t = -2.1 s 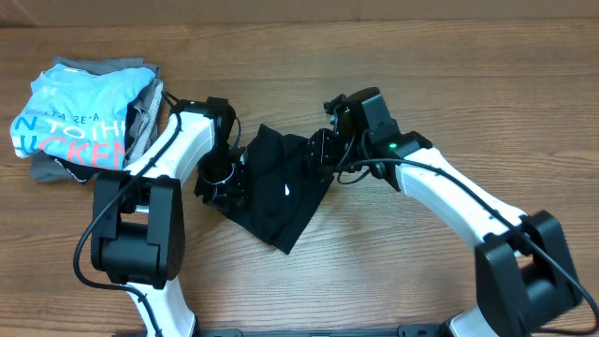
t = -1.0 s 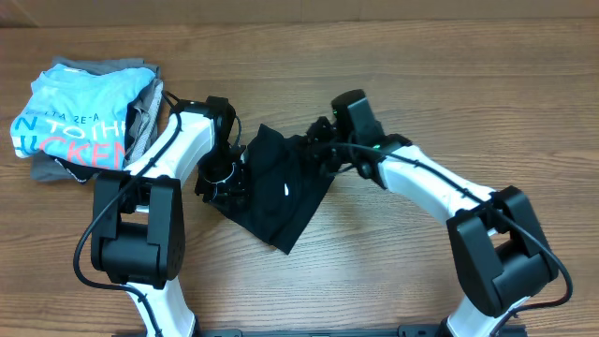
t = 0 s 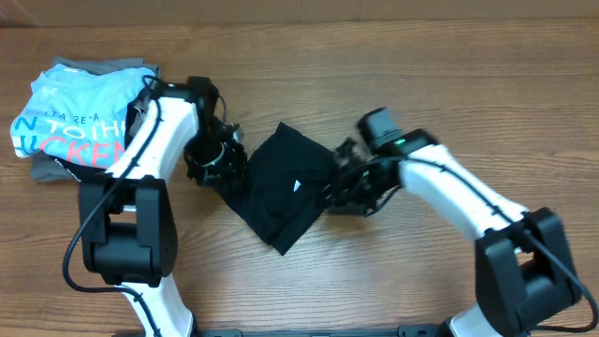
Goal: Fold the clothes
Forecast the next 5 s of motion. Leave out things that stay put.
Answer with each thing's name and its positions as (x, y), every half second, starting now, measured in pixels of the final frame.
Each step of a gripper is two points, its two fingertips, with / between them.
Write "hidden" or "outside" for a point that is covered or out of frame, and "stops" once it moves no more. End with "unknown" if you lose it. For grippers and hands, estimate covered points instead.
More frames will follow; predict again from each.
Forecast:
black folded shirt: (284, 186) (284, 187) (284, 187) (289, 191) (290, 195) (290, 195) (290, 198) (288, 204) (286, 209) (285, 211) (281, 220)
robot's left gripper: (227, 188)/(247, 186) (216, 178)/(242, 175) (214, 172)/(235, 171) (237, 196)/(240, 195) (233, 214)/(233, 214) (229, 195)/(242, 194) (246, 224)/(250, 223) (243, 238)/(244, 237) (242, 236)/(243, 236) (242, 238)/(243, 238) (234, 254)/(241, 252)
robot's right gripper: (317, 208)/(328, 211) (264, 220)/(283, 223) (296, 233)/(296, 233) (309, 234)/(311, 234) (318, 237)/(333, 238) (315, 152)/(337, 154) (285, 159)/(299, 159) (305, 155)/(310, 155) (258, 169)/(278, 164) (272, 176)/(274, 176) (284, 150)/(286, 150)

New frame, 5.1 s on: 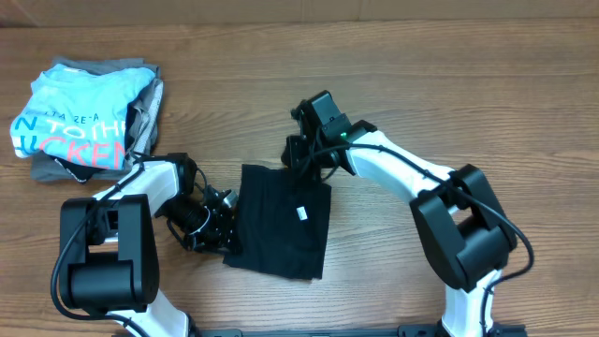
black folded shirt: (280, 222) (277, 219) (277, 220) (278, 222) (278, 221) (278, 220) (276, 220) (263, 224) (254, 227) (266, 218) (287, 204)
robot's left gripper: (233, 254)/(241, 252) (224, 228)/(233, 225) (231, 180)/(235, 180) (257, 161)/(260, 162) (256, 180)/(257, 181) (257, 153)/(262, 153) (255, 198)/(255, 198) (228, 233)/(229, 232) (218, 231)/(226, 228) (216, 246)/(221, 245) (225, 231)/(236, 227)
robot's right gripper: (284, 159)/(289, 159) (265, 217)/(269, 216) (289, 252)/(292, 252) (289, 254)/(292, 254) (290, 253)/(293, 253) (290, 253)/(293, 254) (296, 246)/(299, 246) (286, 232)/(288, 232) (247, 218)/(250, 217) (268, 215)/(268, 215) (294, 199)/(294, 199)

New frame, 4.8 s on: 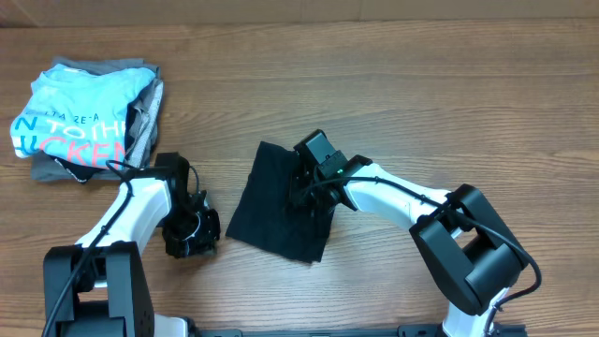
black folded shirt: (285, 204) (288, 204) (283, 211) (278, 213) (278, 213) (279, 213) (283, 216) (235, 146) (127, 96) (80, 101) (82, 105)
robot's left gripper: (214, 252)/(214, 252) (231, 212)/(244, 209) (238, 237)/(239, 237) (222, 236)/(231, 233) (213, 186)/(241, 182) (241, 192)/(264, 190) (268, 200)/(269, 200) (219, 110)/(220, 110) (84, 77)/(84, 76) (29, 122)/(39, 109) outside/(12, 63)
robot's right gripper: (291, 199)/(291, 199) (295, 199)/(295, 199) (293, 202)/(293, 202) (292, 201)/(297, 201) (306, 196)/(315, 196) (309, 200)/(317, 200) (309, 200)/(318, 200) (314, 204)/(320, 204) (316, 206)/(322, 206) stops

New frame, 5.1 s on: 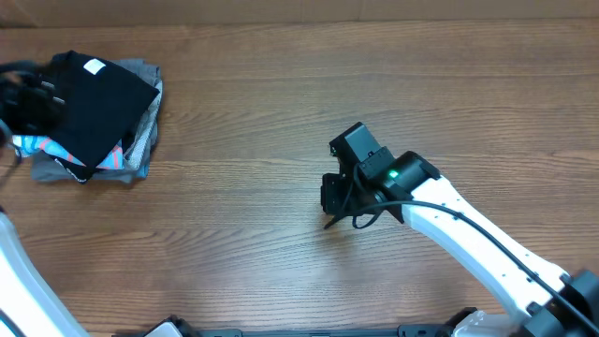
robot's left gripper: (31, 68)/(63, 66) (124, 200)/(190, 217) (117, 208)/(185, 221) (117, 208)/(185, 221) (117, 208)/(185, 221) (117, 207)/(185, 221) (117, 207)/(185, 221) (117, 207)/(185, 221) (116, 186)/(187, 205) (168, 182)/(225, 206) (193, 197)/(241, 217)
robot's right gripper: (324, 204)/(330, 204) (342, 148)/(393, 141) (363, 174)/(415, 165) (363, 166)/(417, 161) (471, 142)/(532, 146) (443, 200)/(493, 201) (422, 201)/(468, 202) stops

